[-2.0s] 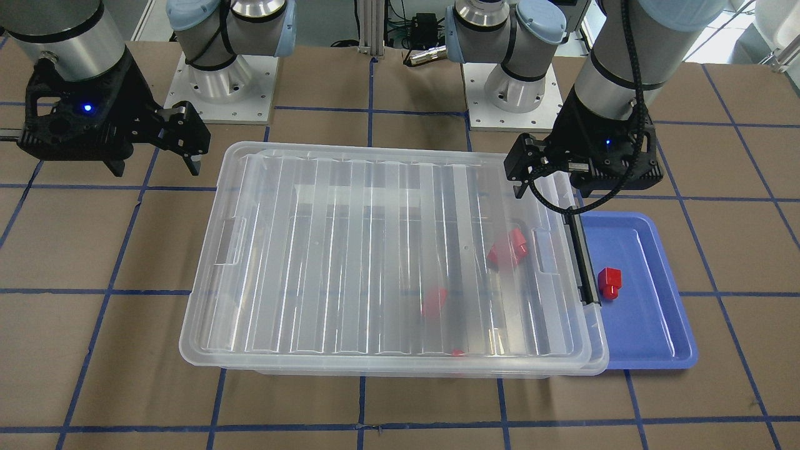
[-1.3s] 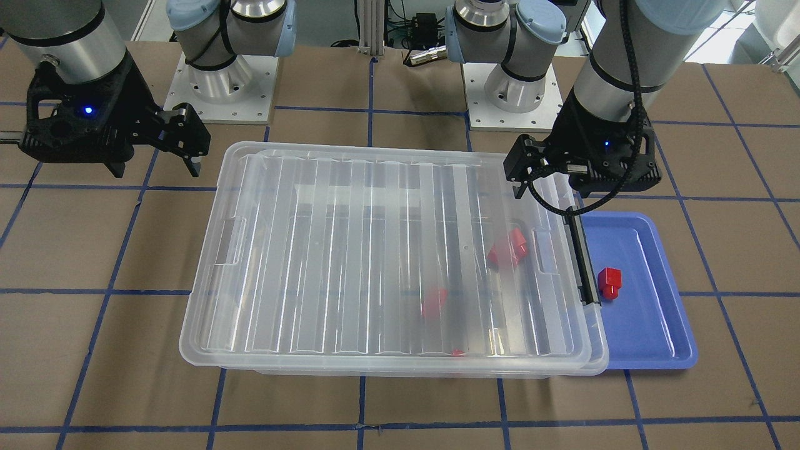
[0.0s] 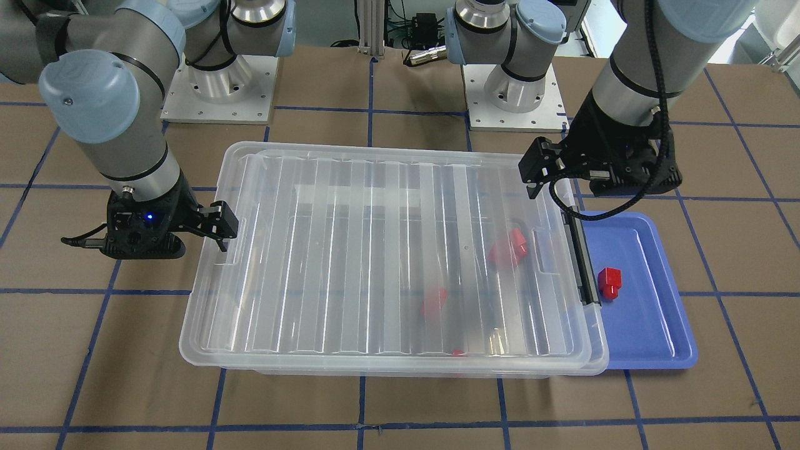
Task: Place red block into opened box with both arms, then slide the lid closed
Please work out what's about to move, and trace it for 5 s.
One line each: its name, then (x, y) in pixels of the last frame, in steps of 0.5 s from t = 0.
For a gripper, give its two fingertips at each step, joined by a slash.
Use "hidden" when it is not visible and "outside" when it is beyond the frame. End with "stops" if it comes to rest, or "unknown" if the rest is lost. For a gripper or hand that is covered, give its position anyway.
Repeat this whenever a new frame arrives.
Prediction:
clear plastic lid: (390, 255) (373, 255) (356, 255) (334, 255) (309, 254) (285, 254) (278, 254) stops
red block: (609, 283) (609, 283) (609, 283) (610, 283) (611, 284) (612, 285) (604, 275) (594, 262) (583, 250) (555, 264) (525, 280)
robot's left gripper: (593, 192)/(534, 195) (664, 228)/(611, 231) (692, 266)/(644, 265) (663, 283)/(619, 275) (633, 282)/(593, 273) (616, 283)/(594, 279) (636, 290)/(619, 287) (654, 269)/(634, 265) (590, 247)/(569, 246) (543, 249)/(524, 250) (522, 276)/(505, 277)
robot's right gripper: (223, 246)/(165, 247) (217, 248)/(159, 248) (192, 248)/(132, 244) (152, 249)/(91, 242) (123, 248)/(62, 239) (108, 244)/(48, 233) (104, 243)/(44, 231) (101, 240)/(40, 229) (98, 238)/(37, 228) (92, 214)/(27, 205) (136, 167)/(71, 162)

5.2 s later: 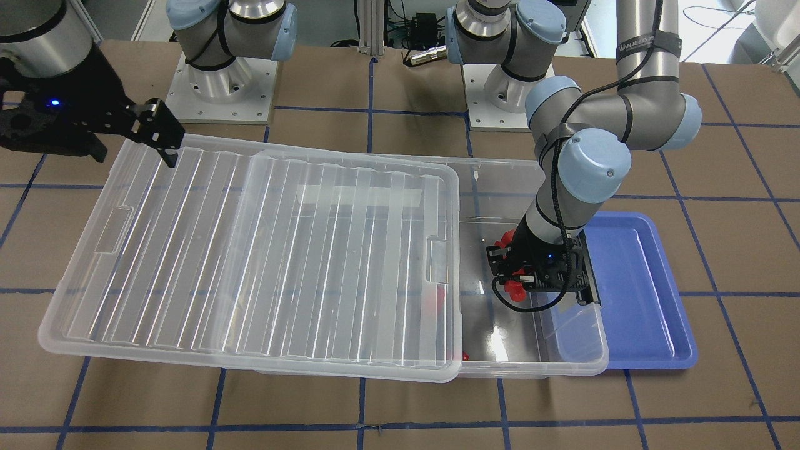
clear plastic lid: (271, 254) (271, 254) (271, 254) (271, 254) (271, 254) (271, 254) (271, 254) (271, 254) (271, 254) (291, 254) (313, 254)
robot's left gripper: (519, 280)/(501, 280) (512, 284)/(495, 284) (522, 287)/(486, 287) (537, 282)/(489, 281) (567, 234)/(512, 234) (592, 184)/(532, 184) (595, 170)/(533, 169) (596, 168)/(533, 167) (587, 175)/(525, 172) stops
robot's right gripper: (171, 164)/(106, 158) (201, 180)/(137, 170) (200, 182)/(137, 171) (195, 182)/(131, 171) (118, 180)/(52, 166) (33, 175)/outside (16, 191)/outside (50, 208)/outside (77, 223)/(22, 218) (101, 233)/(43, 231) (130, 238)/(71, 240)

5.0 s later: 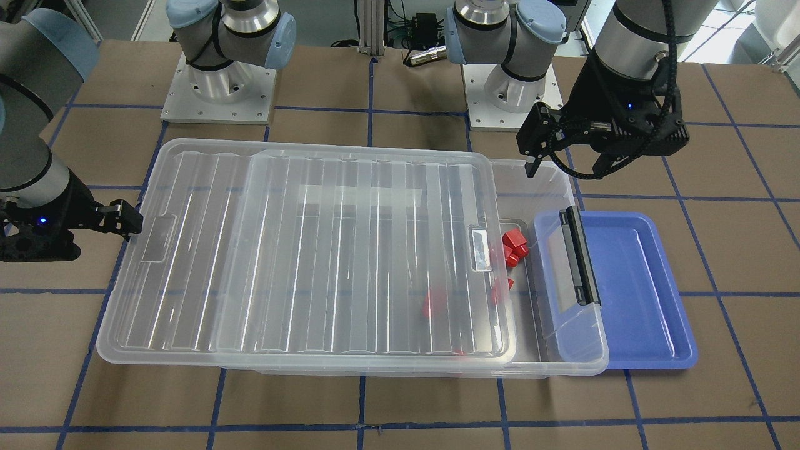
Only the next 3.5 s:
clear plastic lid: (315, 254) (337, 255) (354, 255) (370, 256) (382, 256) stops
robot's right gripper: (132, 238)/(73, 240) (154, 240)/(96, 242) (181, 240)/(123, 242) (197, 244)/(140, 247) (186, 242)/(126, 244) (174, 196)/(105, 197) (201, 168)/(135, 169) (205, 167)/(140, 165)

